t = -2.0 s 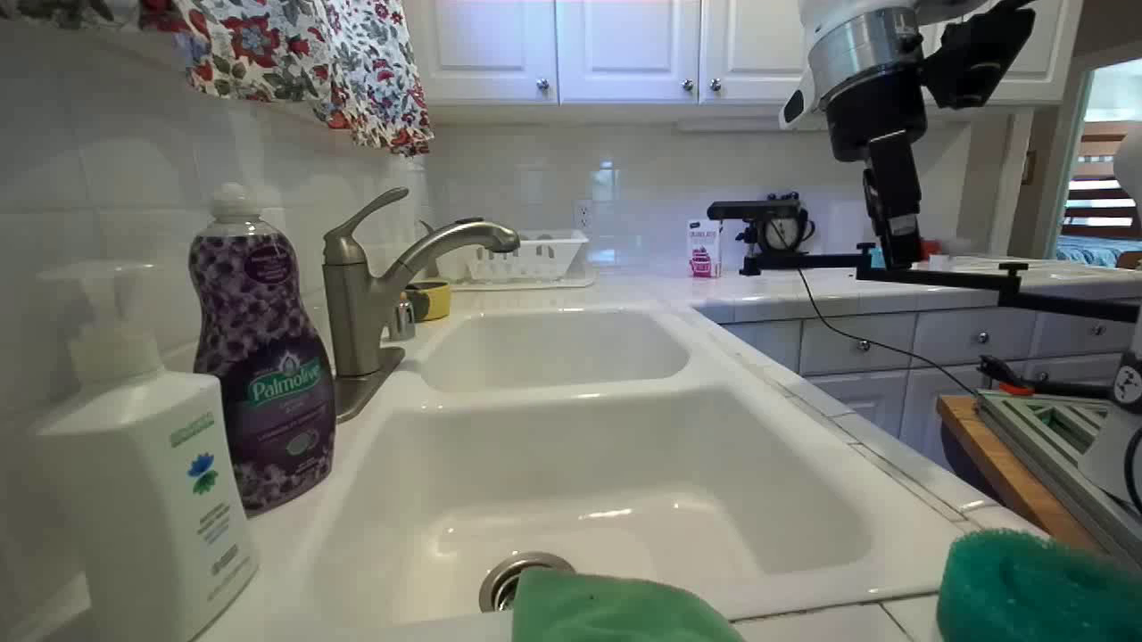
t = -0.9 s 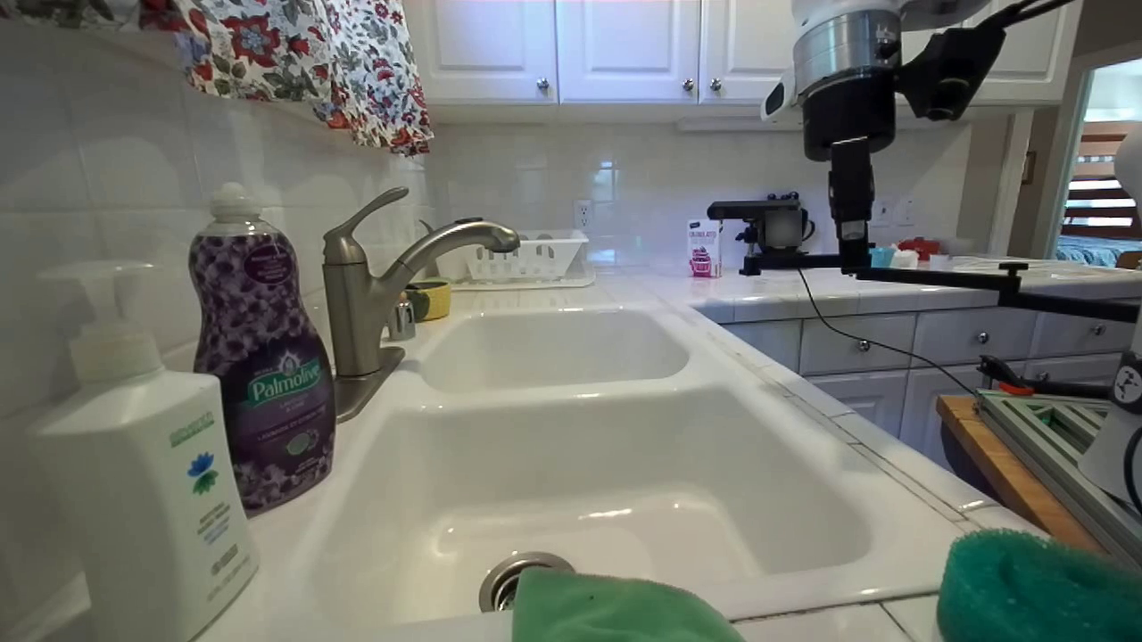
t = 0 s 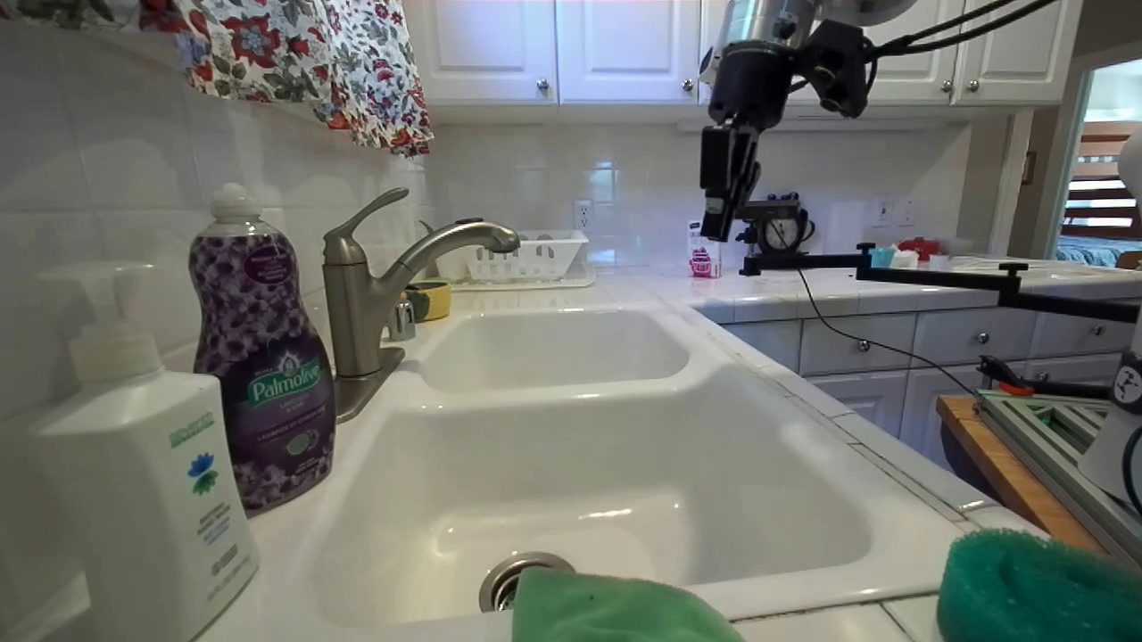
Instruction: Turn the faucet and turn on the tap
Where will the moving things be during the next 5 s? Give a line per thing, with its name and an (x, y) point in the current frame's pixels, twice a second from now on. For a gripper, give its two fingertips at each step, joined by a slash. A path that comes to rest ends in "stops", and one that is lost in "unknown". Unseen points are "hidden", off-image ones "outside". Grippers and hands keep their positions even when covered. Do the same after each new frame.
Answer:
gripper: (718, 243)/(712, 239) (631, 208)/(631, 208) (570, 179)/(569, 178) (522, 149)/(521, 149) (495, 159)/(494, 159) (485, 169)/(485, 169) (488, 176)/(488, 176) (479, 195)/(478, 194) (476, 218)/(476, 218) (475, 234)/(475, 234) (470, 231)/(470, 231)

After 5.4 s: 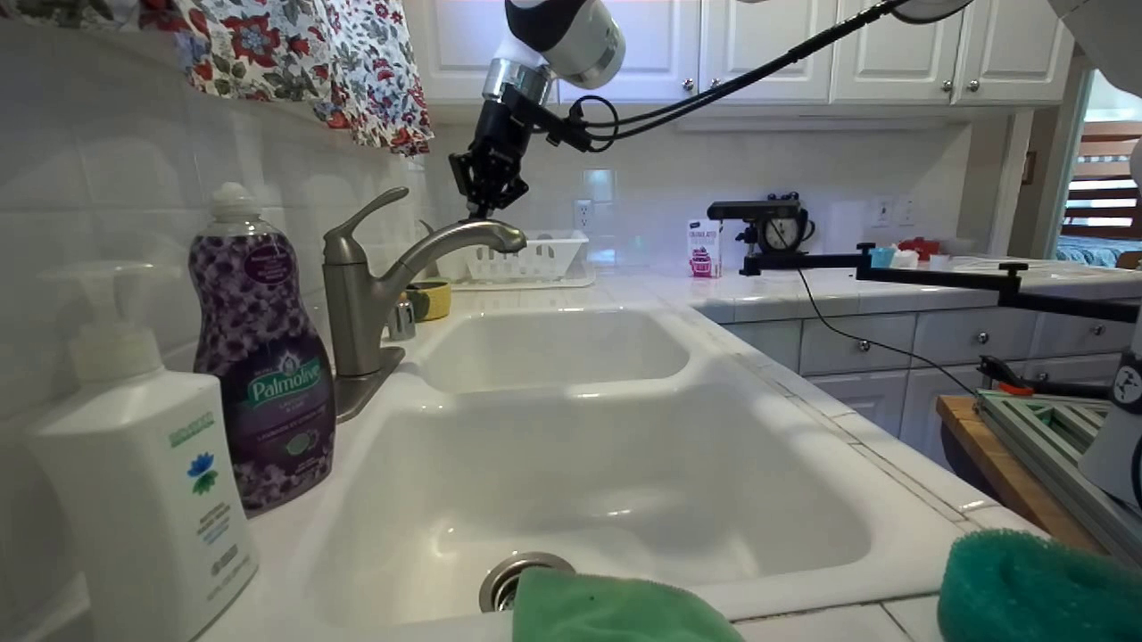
gripper: (474, 231)/(474, 231) (483, 235)/(482, 235) (483, 244)/(483, 244) (475, 249)/(475, 249) (465, 253)/(464, 253) (452, 257)/(452, 257) (473, 251)/(452, 246) (515, 204)/(468, 190) (497, 180)/(442, 148) (461, 199)/(404, 159) (432, 209)/(389, 176)

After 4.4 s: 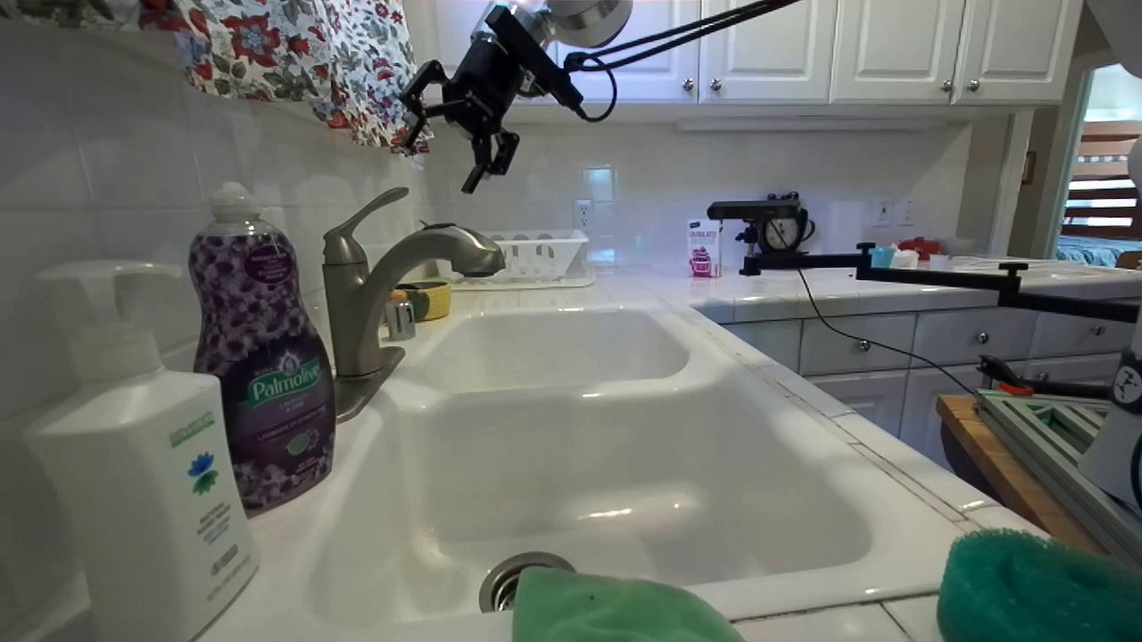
gripper: (466, 193)/(409, 153) (439, 211)/(390, 174) (419, 207)/(392, 187) (405, 200)/(394, 190) (400, 195)/(389, 186) (386, 173)/(374, 162) (376, 167)/(364, 156) (396, 162)/(370, 140) (456, 153)/(401, 119) (501, 149)/(448, 123) (515, 152)/(465, 127)

